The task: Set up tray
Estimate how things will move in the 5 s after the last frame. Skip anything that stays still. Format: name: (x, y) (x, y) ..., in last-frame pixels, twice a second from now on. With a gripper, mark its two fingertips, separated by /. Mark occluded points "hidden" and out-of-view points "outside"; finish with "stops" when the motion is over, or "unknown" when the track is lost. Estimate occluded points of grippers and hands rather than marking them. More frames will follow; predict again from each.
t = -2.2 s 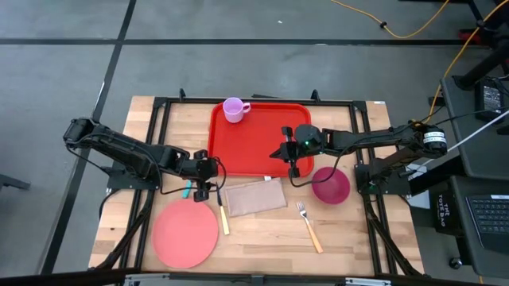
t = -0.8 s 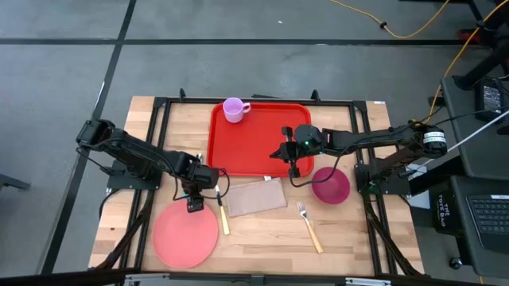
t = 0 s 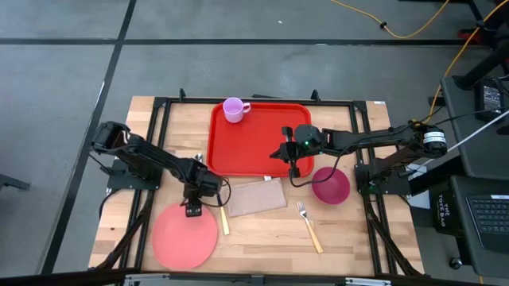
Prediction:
pink plate: (185, 234) (185, 237) (187, 240) (194, 242) (204, 236) (211, 233) (221, 221) (234, 193) (238, 171) (238, 160) (239, 149)
robot's left gripper: (194, 203)/(194, 210) (194, 206)/(194, 209) (193, 210)/(193, 210) (194, 211)/(194, 211) (196, 206)/(196, 206) (201, 205)/(201, 205) (206, 197)/(206, 197) (213, 171)/(213, 171) (214, 154)/(214, 154) (218, 140)/(218, 140) (216, 133)/(216, 133)
robot's right gripper: (270, 157)/(270, 157) (271, 157)/(270, 157) (271, 157)/(271, 157) (271, 158)/(271, 157) (271, 158)/(271, 157) (271, 158)/(271, 157) (271, 158)/(271, 157) (271, 158)/(271, 158) (269, 157)/(269, 156) (269, 157)/(269, 156) (272, 147)/(272, 146)

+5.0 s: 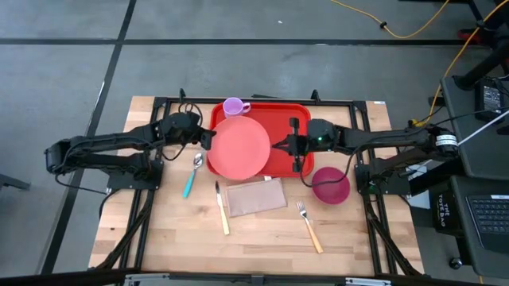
robot's left gripper: (216, 133)/(216, 133) (217, 139)/(217, 139) (217, 136)/(217, 136) (219, 136)/(219, 136) (217, 135)/(219, 135) (219, 137)/(222, 139) (220, 128)/(221, 131) (221, 130)/(221, 130) (225, 139)/(225, 139) (226, 148)/(226, 148) (226, 147)/(226, 147)
robot's right gripper: (273, 146)/(273, 145) (274, 141)/(274, 140) (274, 141)/(274, 140) (274, 141)/(274, 141) (275, 143)/(275, 142) (275, 143)/(275, 142) (275, 143)/(275, 143) (279, 143)/(279, 143) (296, 165)/(296, 164) (314, 194)/(314, 193) (332, 205)/(332, 205)

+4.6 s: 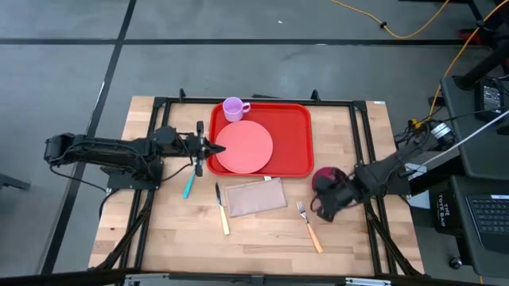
magenta bowl: (331, 185) (331, 185) (331, 185) (331, 185) (331, 185) (331, 185) (332, 185) (334, 186) (331, 188) (319, 177) (305, 162)
robot's right gripper: (318, 199)/(318, 198) (333, 207)/(333, 206) (334, 208)/(334, 208) (330, 208)/(332, 201) (329, 209)/(332, 200) (328, 208)/(330, 200) (328, 208)/(330, 200) (329, 205)/(329, 205) (327, 208)/(327, 207) (320, 195)/(321, 195) (305, 183)/(305, 183)

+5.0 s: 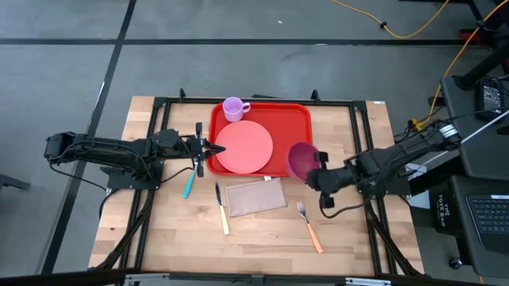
magenta bowl: (305, 162) (289, 153) (282, 149) (270, 147) (261, 144) (260, 144) stops
robot's right gripper: (305, 183)/(305, 183) (293, 174)/(293, 173) (286, 169)/(286, 168) (270, 167)/(270, 167) (266, 162)/(266, 161) stops

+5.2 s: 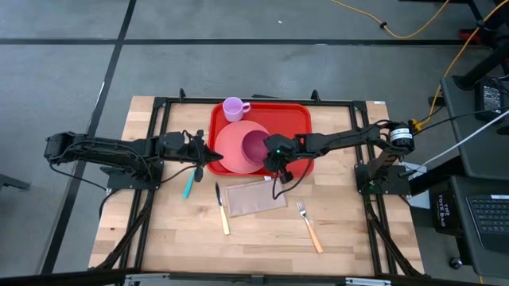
magenta bowl: (258, 148) (258, 146) (257, 146) (255, 147) (256, 147) (256, 147) (256, 147) (256, 147) (256, 147) (254, 146) (246, 140)
robot's left gripper: (223, 157)/(223, 157) (223, 157)/(223, 157) (223, 157)/(223, 157) (223, 157)/(223, 157) (223, 157)/(223, 157) (223, 157)/(223, 157) (225, 147)/(226, 150) (242, 146)/(242, 153) (246, 158)/(245, 164) (243, 156)/(242, 161) (238, 155)/(238, 155)
robot's right gripper: (265, 165)/(265, 164) (266, 163)/(265, 160) (263, 164)/(262, 162) (258, 163)/(255, 156) (268, 150)/(267, 141) (277, 143)/(277, 134) (284, 132)/(285, 132) (285, 134)/(285, 134) (286, 138)/(286, 137) stops

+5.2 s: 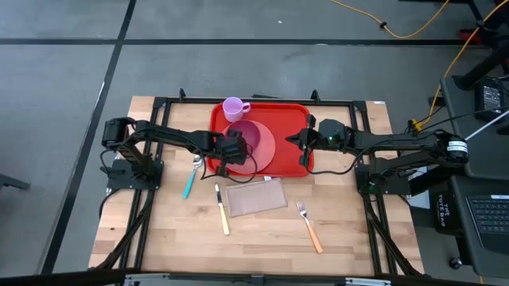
robot's left gripper: (238, 154)/(238, 154) (240, 159)/(240, 159) (238, 159)/(238, 160) (239, 160)/(238, 162) (241, 156)/(240, 159) (236, 155)/(235, 157) (226, 167)/(226, 167) (231, 181)/(231, 181) (232, 181)/(232, 181) (231, 186)/(231, 186) (227, 192)/(227, 192)
robot's right gripper: (286, 139)/(286, 139) (286, 139)/(286, 139) (286, 141)/(286, 139) (286, 140)/(286, 140) (286, 141)/(286, 140) (286, 141)/(286, 140) (286, 145)/(286, 144) (285, 156)/(285, 156) (285, 168)/(285, 168) (285, 177)/(285, 176) (285, 171)/(285, 171)

